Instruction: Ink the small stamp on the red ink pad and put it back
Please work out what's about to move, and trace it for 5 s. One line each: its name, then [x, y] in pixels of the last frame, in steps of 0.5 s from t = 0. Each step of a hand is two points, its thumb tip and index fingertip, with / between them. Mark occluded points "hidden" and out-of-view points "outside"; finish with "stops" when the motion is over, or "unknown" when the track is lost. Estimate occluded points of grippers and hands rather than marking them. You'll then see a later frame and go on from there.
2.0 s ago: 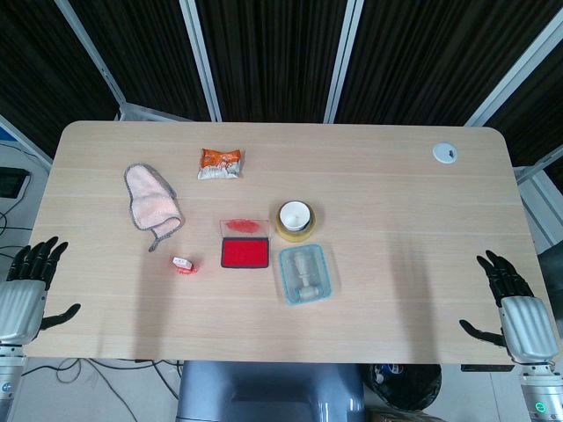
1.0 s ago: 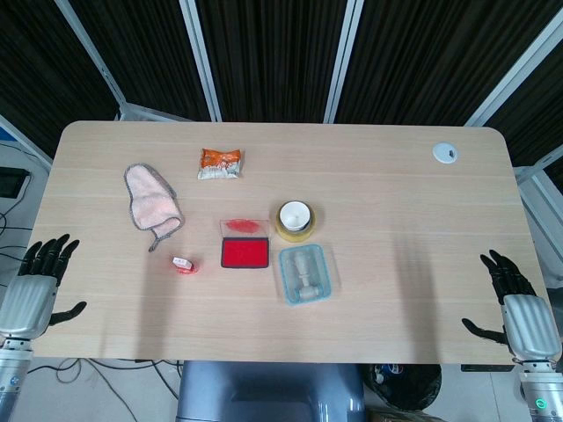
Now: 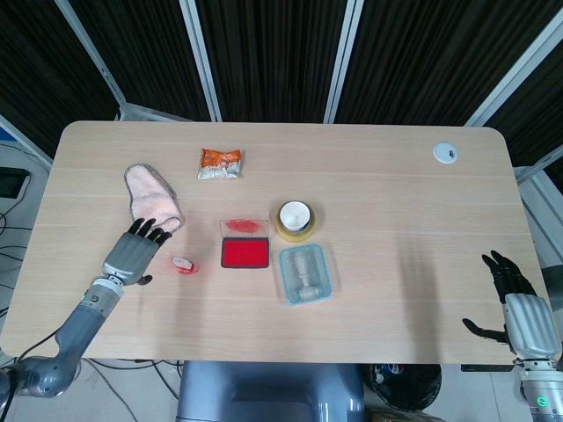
small white and red stamp: [183, 264] [183, 264] [183, 264] [183, 264] [183, 264] [183, 264] [184, 263] [197, 254] [212, 249] [224, 247] hidden
left robot hand: [151, 278]/[171, 235] [167, 273]/[183, 244] [175, 275]/[188, 252] [180, 273]/[191, 256] [182, 271]/[190, 257] [182, 270]/[189, 258] [183, 268]/[188, 258] [194, 259]/[200, 248] [209, 253]/[213, 243] [222, 252]/[229, 242] [229, 254]/[236, 244]

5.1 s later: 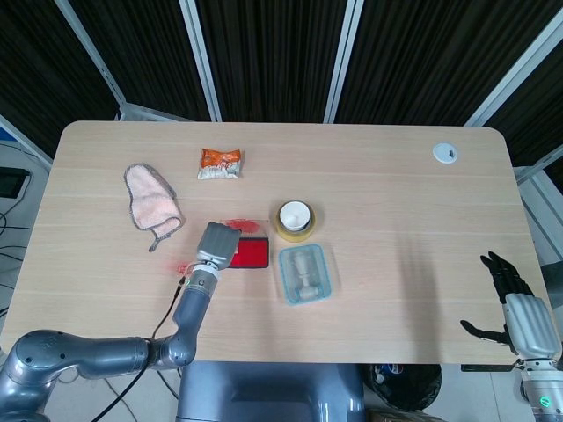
left robot hand: [230, 254]/[237, 244] [235, 257]/[241, 247] [236, 257]/[241, 248] [237, 256]/[242, 247] [237, 254]/[243, 245] [239, 257]/[244, 249] [240, 259]/[245, 250] [240, 259]/[245, 251] [236, 255]/[242, 246] [205, 255]/[211, 245] [191, 261]/[197, 252]

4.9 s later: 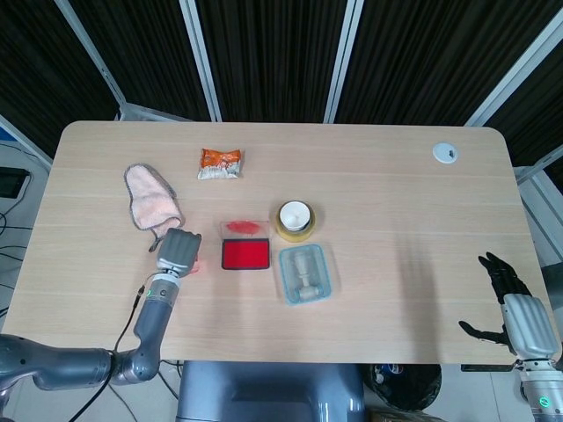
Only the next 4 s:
left robot hand: [190, 260]/[196, 251] [192, 265]/[199, 256] [194, 267]/[201, 258] [194, 269]/[201, 259] [194, 270]/[201, 258] [194, 270]/[203, 250] [194, 270]/[207, 230] [151, 272]/[160, 215] [88, 300]/[78, 238]

